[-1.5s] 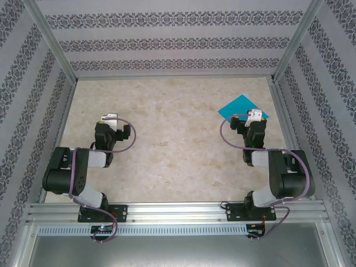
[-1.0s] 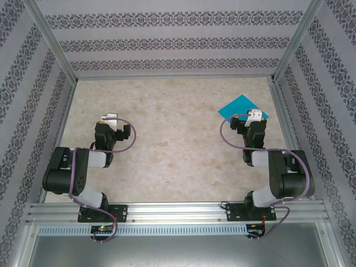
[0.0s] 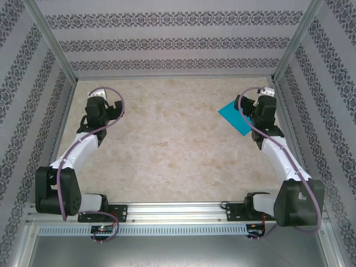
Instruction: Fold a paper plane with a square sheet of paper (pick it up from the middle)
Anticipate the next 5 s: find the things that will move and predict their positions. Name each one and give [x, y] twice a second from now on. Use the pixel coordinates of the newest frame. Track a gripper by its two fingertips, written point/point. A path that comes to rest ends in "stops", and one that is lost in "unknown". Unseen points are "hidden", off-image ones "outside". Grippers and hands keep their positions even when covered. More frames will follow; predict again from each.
teal sheet of paper: [243, 115] [243, 115] [242, 115] [237, 119] [220, 133] [212, 139] [210, 139] [206, 140] [202, 141] stops
robot's left gripper: [98, 108]/[118, 104] [106, 115]/[125, 110] [110, 117]/[128, 112] [111, 118]/[129, 113] [111, 119]/[129, 114] [112, 119]/[129, 114] [112, 120]/[129, 114] [112, 121]/[130, 115] [113, 122]/[131, 116] stops
robot's right gripper: [241, 97]/[260, 103] [230, 99]/[244, 109] [226, 104]/[239, 114] [217, 109]/[231, 118] [188, 135]/[205, 138] [200, 123]/[218, 127] [208, 137]/[226, 142] [196, 145]/[214, 150] [192, 135]/[211, 138] [193, 139]/[211, 141] [194, 139]/[210, 141]

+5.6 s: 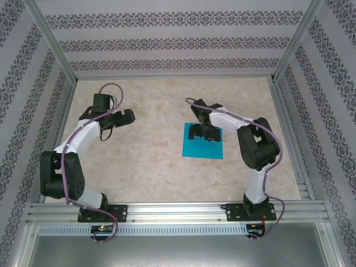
teal sheet of paper: [203, 141] [203, 141] [202, 141] [180, 134] [174, 136] [180, 138] stops
robot's left gripper: [114, 123]/[131, 118] [114, 124]/[131, 118] [116, 124]/[133, 118] [135, 130]/[147, 126] [144, 135]/[156, 130] [151, 137]/[160, 133] [165, 136]/[168, 135] [174, 133]/[174, 133] stops
robot's right gripper: [194, 139]/[212, 141] [193, 144]/[210, 145] [195, 143]/[206, 144] [171, 134]/[174, 135] [174, 141]/[181, 143] [177, 141]/[188, 143] [178, 142]/[189, 144] [178, 143]/[188, 144] [178, 143]/[188, 144] [176, 142]/[187, 144] [180, 134]/[189, 137]

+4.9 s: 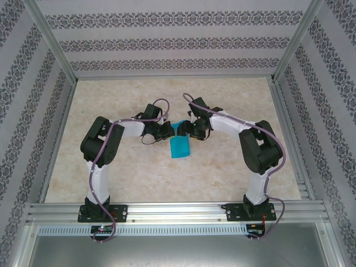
robot's left gripper: [174, 136]/[175, 135] [174, 136]/[174, 136] [169, 134]/[171, 133] [161, 132]/[166, 131] [158, 137]/[163, 135] [158, 138]/[162, 136] [159, 139]/[163, 137] [164, 138]/[167, 137] [170, 138]/[171, 138] stops

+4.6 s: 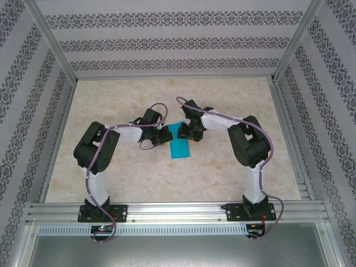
robot's right gripper: [180, 140]/[189, 142] [180, 140]/[189, 142] [180, 138]/[189, 140] [179, 133]/[182, 133] [176, 141]/[176, 141] [179, 141]/[179, 141] [180, 141]/[180, 141] [185, 141]/[185, 141] [190, 135]/[190, 135] [180, 137]/[180, 137] [187, 130]/[187, 130]

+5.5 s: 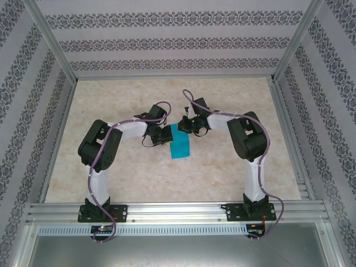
robot's left gripper: [170, 144]/[170, 144] [170, 144]/[170, 144] [170, 144]/[170, 144] [170, 144]/[170, 144] [170, 144]/[170, 144] [171, 144]/[171, 144] [171, 144]/[171, 144] [171, 144]/[171, 143] [167, 133]/[173, 131] [139, 139]/[148, 134] [136, 145]/[145, 140]
robot's right gripper: [178, 129]/[178, 129] [184, 122]/[184, 122] [180, 131]/[180, 131] [181, 144]/[181, 144] [184, 149]/[184, 149] [190, 156]/[190, 156] [185, 153]/[185, 153] [191, 158]/[191, 158] [190, 143]/[192, 144] [183, 154]/[184, 154] [173, 151]/[175, 152]

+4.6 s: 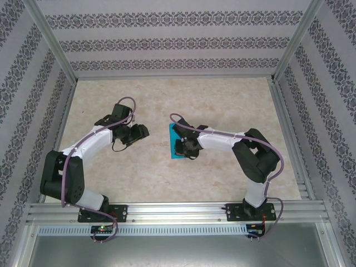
teal sheet of paper: [180, 140] [180, 140] [180, 140] [180, 140] [180, 140] [180, 140] [169, 139] [168, 131] [170, 133] [173, 137] [173, 136]
robot's left gripper: [138, 141]/[147, 136] [136, 145]/[145, 140] [136, 145]/[145, 140] [137, 151]/[145, 145] [143, 149]/[151, 144] [148, 148]/[156, 143] [148, 149]/[157, 144] [146, 147]/[153, 143] [147, 145]/[154, 141] [158, 144]/[162, 142] [173, 143]/[173, 143]
robot's right gripper: [179, 155]/[180, 155] [175, 151]/[177, 151] [177, 153]/[179, 153] [163, 148]/[165, 149] [189, 132]/[195, 135] [185, 150]/[191, 152] [167, 152]/[170, 153] [160, 145]/[161, 145] [162, 143]/[163, 144] [176, 134]/[181, 138] [175, 137]/[175, 137]

